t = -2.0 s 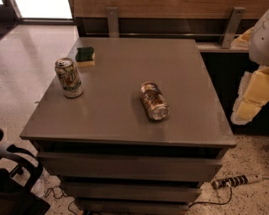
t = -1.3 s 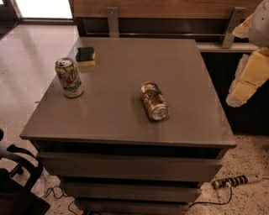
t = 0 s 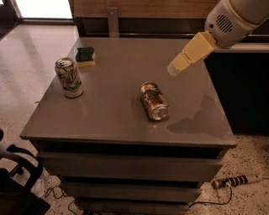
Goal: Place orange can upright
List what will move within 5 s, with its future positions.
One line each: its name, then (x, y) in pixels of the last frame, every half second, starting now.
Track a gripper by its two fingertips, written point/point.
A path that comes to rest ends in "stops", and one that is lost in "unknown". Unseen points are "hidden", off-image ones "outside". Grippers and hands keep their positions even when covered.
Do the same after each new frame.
robot gripper: (172, 71)/(216, 45) (160, 68)/(208, 49) (154, 72)/(203, 60) (149, 76)/(200, 63) (143, 83)/(195, 67) (137, 92)/(190, 73) (132, 97)/(185, 77) (129, 100)/(181, 81) (132, 103)/(176, 87) (139, 105)/(171, 94) (142, 105)/(168, 97)

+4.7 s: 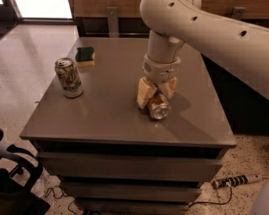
orange can: (155, 101) (155, 100) (156, 100) (158, 97) (163, 92) (169, 86) (171, 80) (174, 75) (175, 75) (175, 77) (172, 75)
robot gripper: (142, 105)/(169, 97) (142, 105)/(168, 97) (143, 105)/(166, 97) (146, 103)/(167, 95) (151, 97)/(171, 89) (156, 92)/(175, 83) (159, 85)/(175, 77) (162, 80)/(174, 71) (164, 81)/(174, 70) (163, 82)/(173, 70) (161, 80)/(170, 68)

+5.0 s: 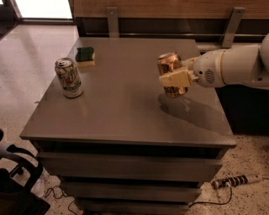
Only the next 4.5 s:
orange can: (172, 75) (167, 72) (160, 72) (155, 74) (155, 77) (155, 80) stops
robot gripper: (161, 80)/(170, 68) (156, 78)/(165, 66) (150, 79)/(158, 66) (145, 81)/(153, 68) (145, 83)/(153, 71) (145, 86)/(153, 74) (146, 88)/(154, 76) (146, 89)/(154, 76) (145, 88)/(152, 76) (144, 88)/(152, 76)

